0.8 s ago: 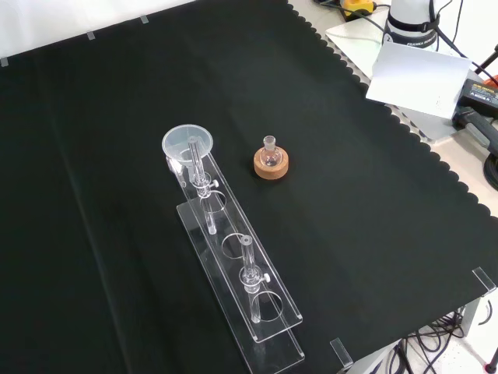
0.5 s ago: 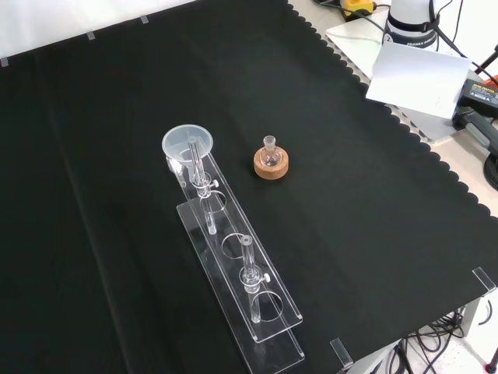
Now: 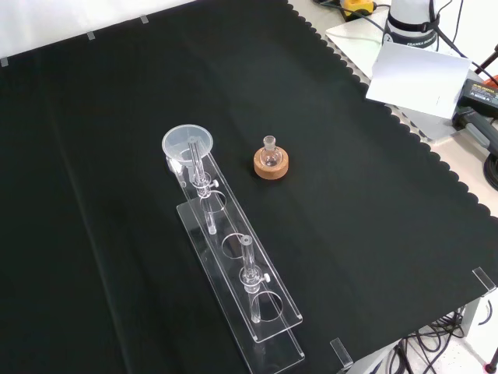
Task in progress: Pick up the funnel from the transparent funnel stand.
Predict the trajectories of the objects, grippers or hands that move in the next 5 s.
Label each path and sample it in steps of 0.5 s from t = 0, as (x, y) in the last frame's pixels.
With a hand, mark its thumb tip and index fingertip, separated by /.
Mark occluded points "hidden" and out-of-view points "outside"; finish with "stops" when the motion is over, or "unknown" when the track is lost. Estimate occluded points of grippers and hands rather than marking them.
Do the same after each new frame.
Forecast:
white robot hand: outside outside outside outside (204, 49)/(138, 36) (210, 83)/(137, 72) (218, 110)/(139, 105) (227, 124)/(146, 126) (233, 134)/(152, 141) (233, 142)/(152, 152) (229, 144)/(150, 155)

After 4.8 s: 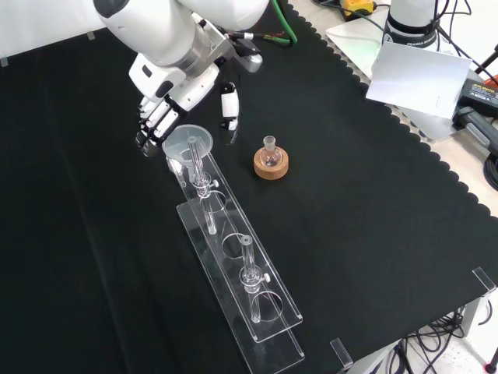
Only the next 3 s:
translucent plastic funnel: (188, 148) (187, 148) (187, 148) (186, 147) (183, 140) (185, 118) (190, 81)
white robot hand: (230, 143)/(149, 153) (228, 146)/(150, 157) (225, 149)/(151, 161) (221, 151)/(152, 162) (218, 146)/(152, 155) (219, 124)/(151, 129) (223, 89)/(153, 87)

